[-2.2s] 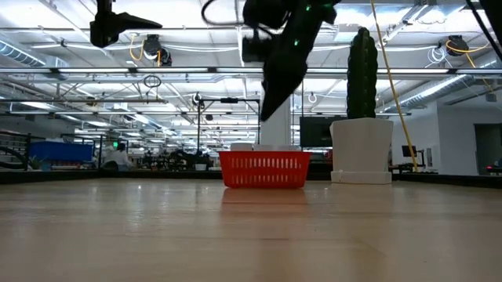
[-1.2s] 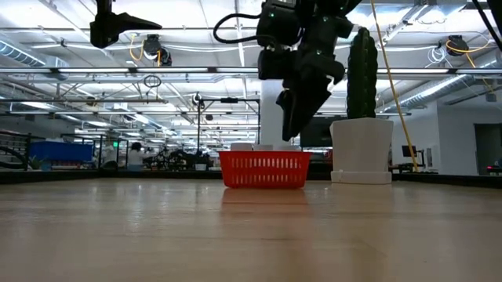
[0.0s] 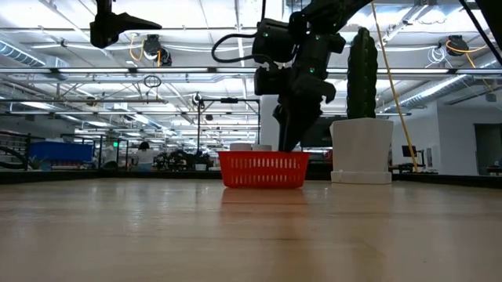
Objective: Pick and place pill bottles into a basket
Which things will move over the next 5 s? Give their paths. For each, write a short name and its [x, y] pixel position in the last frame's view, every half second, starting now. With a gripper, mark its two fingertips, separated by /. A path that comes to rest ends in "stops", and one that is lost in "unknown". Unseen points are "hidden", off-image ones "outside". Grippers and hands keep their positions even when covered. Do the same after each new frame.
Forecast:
white pill bottle: [276, 174] [276, 174] [276, 174] [276, 174] [276, 174] [278, 174] [278, 174] [278, 174] [280, 171] [280, 158] [281, 129]
robot's right gripper: [290, 148]/[286, 149] [290, 147]/[287, 148] [287, 138]/[283, 139] [292, 146]/[287, 147] [295, 160]/[290, 160] [292, 159]/[285, 159] [297, 167]/[291, 168] [301, 173]/[296, 174] [302, 165]/[298, 166] [301, 155]/[296, 156] [298, 130]/[294, 131]

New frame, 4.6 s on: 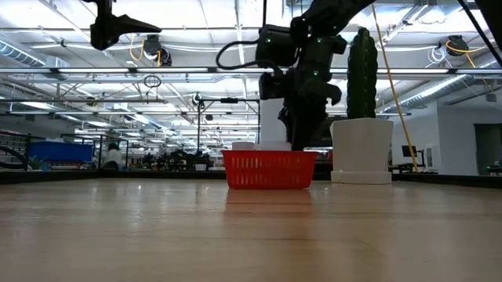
white pill bottle: [280, 155] [281, 123] [266, 92] [249, 68] [240, 59] [238, 55] [238, 49] hidden hidden hidden hidden
robot's left gripper: [163, 29]/outside [164, 24]/outside [178, 34]/outside [212, 70]/[229, 27] [226, 82]/[244, 36] [232, 70]/[241, 46] [229, 45]/[235, 21] outside outside outside outside
robot's right gripper: [299, 151]/[295, 152] [297, 123]/[293, 125] [283, 93]/[281, 98] [264, 72]/[264, 79] [257, 62]/[257, 71] [256, 61]/[255, 70] [257, 27]/[258, 45] outside outside outside outside

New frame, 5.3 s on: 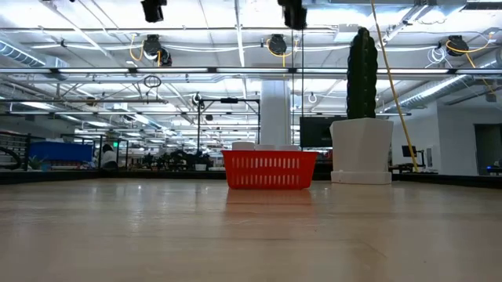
white pill bottle: hidden [298, 76] [297, 134] [293, 150] [289, 161] stops
robot's left gripper: outside [182, 2]/outside [180, 17]/outside [180, 21]/outside [180, 21]/outside [172, 42]/[179, 3] [161, 54]/[166, 18] [140, 4]/outside [122, 35]/outside [118, 48]/[96, 20] [114, 61]/[84, 33]
robot's right gripper: outside [293, 59]/[300, 71] [299, 119]/[305, 125] [299, 141]/[303, 143] [291, 134]/[299, 141] [283, 88]/[292, 103] [300, 51]/[300, 54] [342, 52]/[342, 53] [362, 43]/[361, 45] [377, 44]/[376, 46] [388, 53]/[387, 55]

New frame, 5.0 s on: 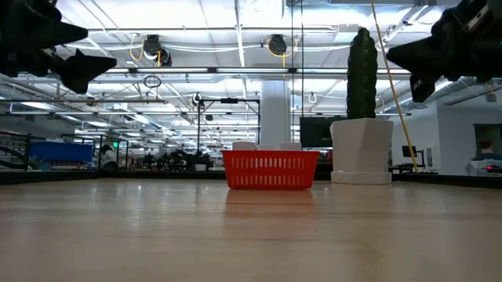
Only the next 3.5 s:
robot's left gripper: [114, 61]/[84, 33] [120, 72]/[102, 44] stops
robot's right gripper: [388, 53]/[387, 55] [389, 68]/[388, 70] stops

